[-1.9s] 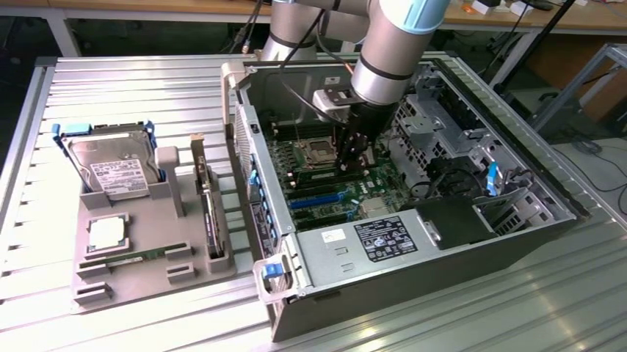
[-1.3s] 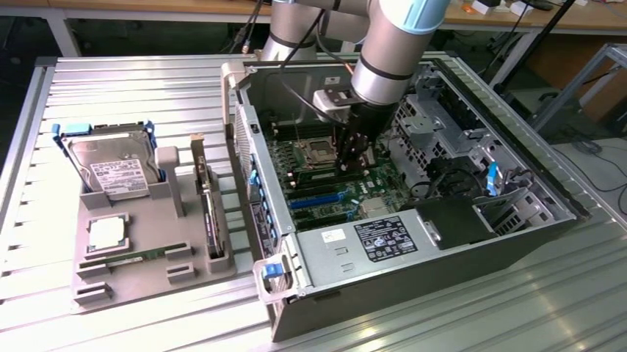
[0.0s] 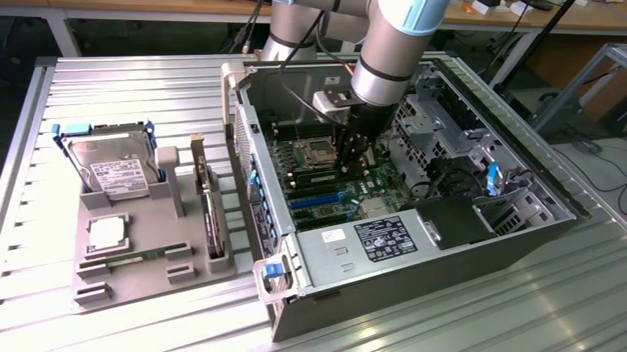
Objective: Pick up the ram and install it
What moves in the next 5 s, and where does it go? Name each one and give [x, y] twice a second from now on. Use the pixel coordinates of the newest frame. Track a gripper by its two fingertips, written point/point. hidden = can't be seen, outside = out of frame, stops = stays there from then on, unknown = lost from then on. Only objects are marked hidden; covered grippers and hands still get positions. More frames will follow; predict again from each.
gripper: [339, 171]/[342, 175] [343, 160]/[346, 165] [348, 153]/[349, 154] [350, 151]/[350, 151] [356, 151]/[357, 151] [367, 156]/[368, 156] [362, 166]/[362, 166] [360, 168]/[361, 168] [359, 163]/[360, 163] [341, 165]/[341, 165] [318, 169]/[318, 169]

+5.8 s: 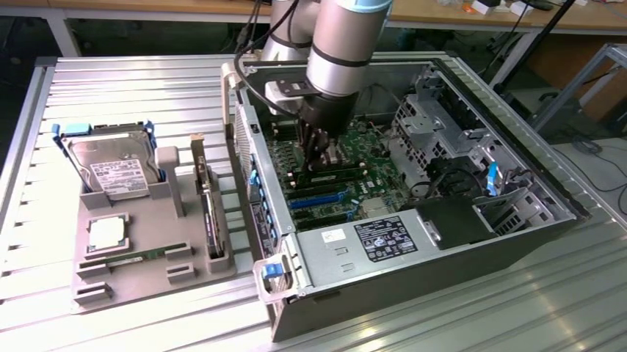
gripper: [308, 175]/[308, 175] [307, 177]/[307, 177] [306, 178]/[306, 178] [319, 172]/[319, 172] [339, 169]/[339, 169] [356, 167]/[356, 167] [371, 158]/[371, 158] [378, 145]/[378, 145] stops

